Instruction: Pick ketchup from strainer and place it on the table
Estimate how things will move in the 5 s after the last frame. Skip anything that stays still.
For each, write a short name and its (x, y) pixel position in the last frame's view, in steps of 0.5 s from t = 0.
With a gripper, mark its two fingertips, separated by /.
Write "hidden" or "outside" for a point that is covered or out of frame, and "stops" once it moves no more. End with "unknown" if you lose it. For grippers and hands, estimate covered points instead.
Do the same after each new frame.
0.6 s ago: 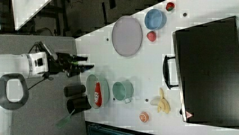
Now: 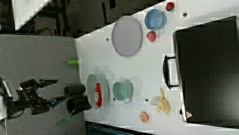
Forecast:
red ketchup bottle: (98, 94) (98, 94) (98, 94) (98, 94) (98, 94) (97, 94) (95, 93) (93, 92) (89, 86) (85, 80) (87, 75)
black robot gripper: (58, 81)/(67, 97) (66, 86)/(73, 94) (70, 91)/(75, 93) (75, 93)/(79, 94) (92, 92)/(96, 93) (94, 93)/(98, 93) (94, 94)/(98, 94) (94, 93)/(96, 93) (90, 87)/(93, 87) (87, 80)/(89, 81) (89, 76)/(91, 76)

